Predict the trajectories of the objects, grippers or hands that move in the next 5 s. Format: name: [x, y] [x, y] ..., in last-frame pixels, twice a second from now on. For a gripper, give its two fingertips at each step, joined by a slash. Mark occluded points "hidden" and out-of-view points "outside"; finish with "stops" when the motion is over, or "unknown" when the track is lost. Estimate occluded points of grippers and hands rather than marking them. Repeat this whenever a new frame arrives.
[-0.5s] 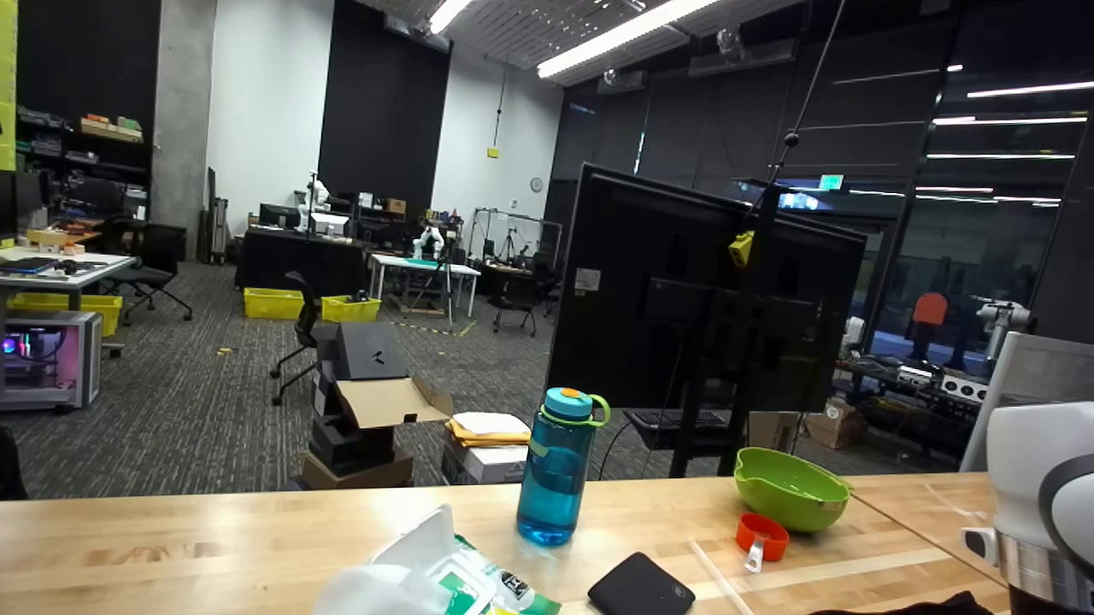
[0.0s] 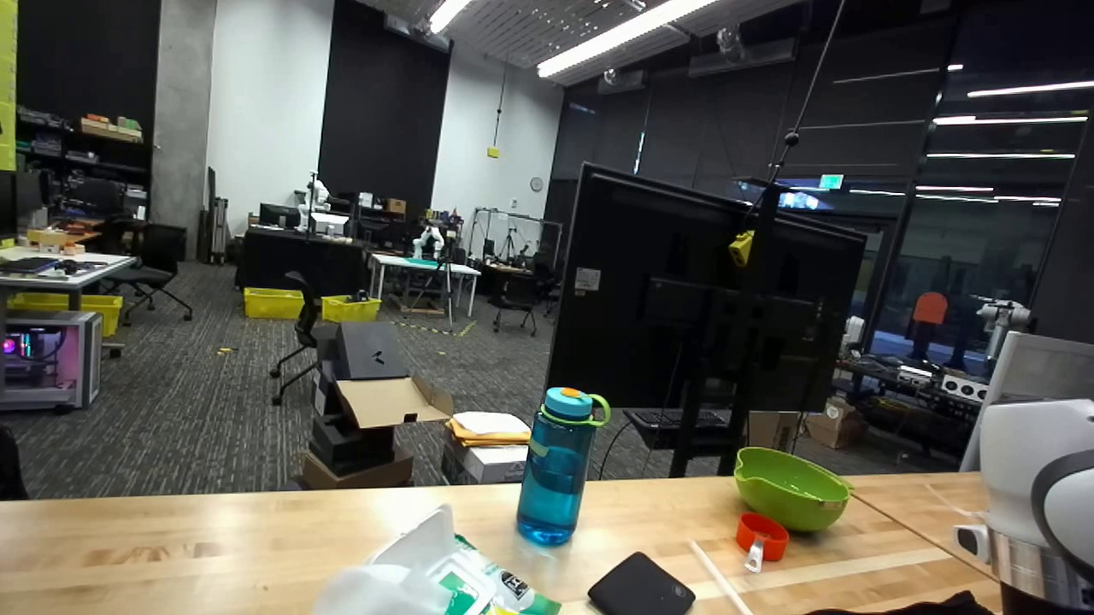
black cloth: [920, 608] [920, 608] [920, 608] [920, 608] [920, 608] [920, 608] [920, 608] [920, 608] [916, 609] [910, 610] [879, 611]

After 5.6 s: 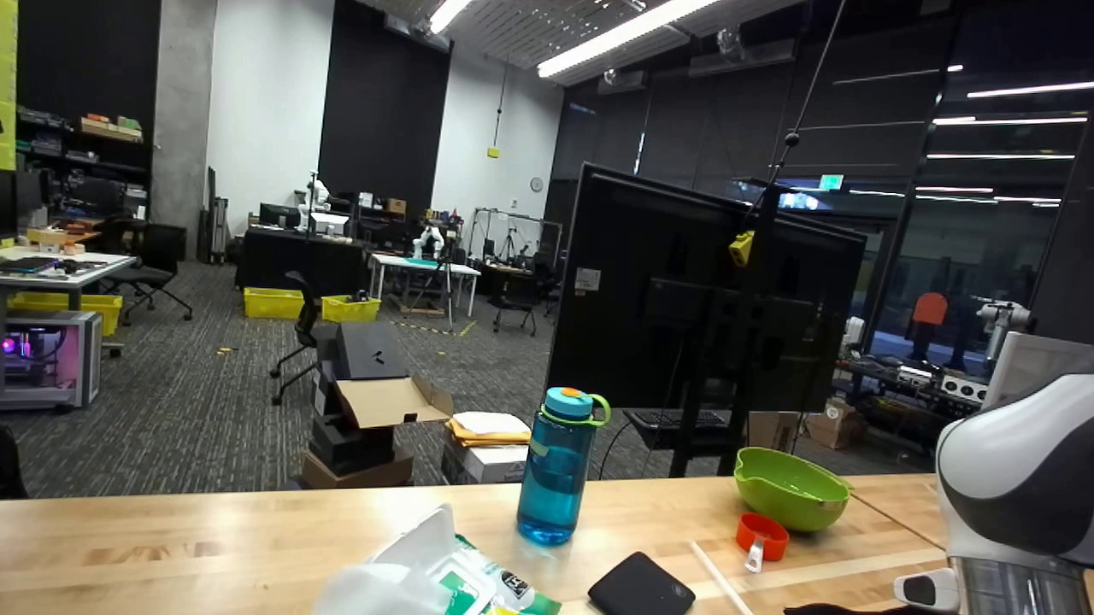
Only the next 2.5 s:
black cloth: [868, 612] [847, 609] [834, 608] stops
gripper: outside outside outside outside [913, 604]/outside [928, 522]/[892, 519]

